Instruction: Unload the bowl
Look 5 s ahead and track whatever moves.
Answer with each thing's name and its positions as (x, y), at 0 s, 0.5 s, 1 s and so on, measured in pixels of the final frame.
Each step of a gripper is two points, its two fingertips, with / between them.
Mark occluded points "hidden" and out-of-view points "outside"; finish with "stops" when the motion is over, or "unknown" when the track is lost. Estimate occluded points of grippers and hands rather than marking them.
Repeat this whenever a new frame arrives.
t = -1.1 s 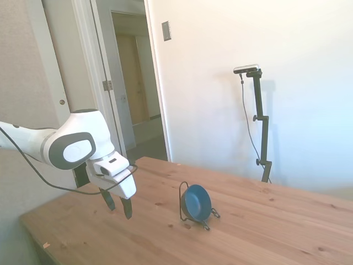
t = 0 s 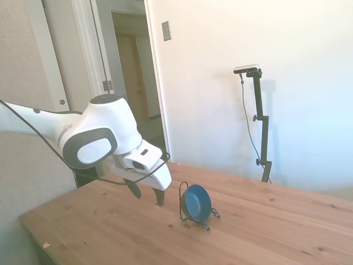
blue bowl: (196, 203) (196, 203) (196, 203) (196, 203) (196, 203) (196, 203) (196, 203) (196, 203) (196, 202) (194, 197) (193, 192)
gripper: (161, 204)/(141, 196) (178, 199)/(156, 193) (184, 195)/(162, 188) (192, 194)/(171, 186) (194, 201)/(173, 191) (193, 202)/(172, 193) (194, 204)/(172, 195) (188, 202)/(174, 197) (185, 200)/(180, 199) (181, 195)/(181, 195) (178, 185)/(178, 185)

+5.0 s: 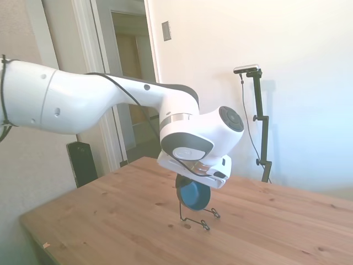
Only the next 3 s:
blue bowl: (193, 192) (172, 195) (158, 214) (157, 221) (161, 216) (161, 219) (162, 220)
gripper: (178, 185)/(178, 185) (155, 181)/(155, 181) (136, 215)/(136, 215) (143, 215)/(143, 215) (146, 213)/(146, 213) (151, 222)/(144, 220) (158, 217)/(143, 214)

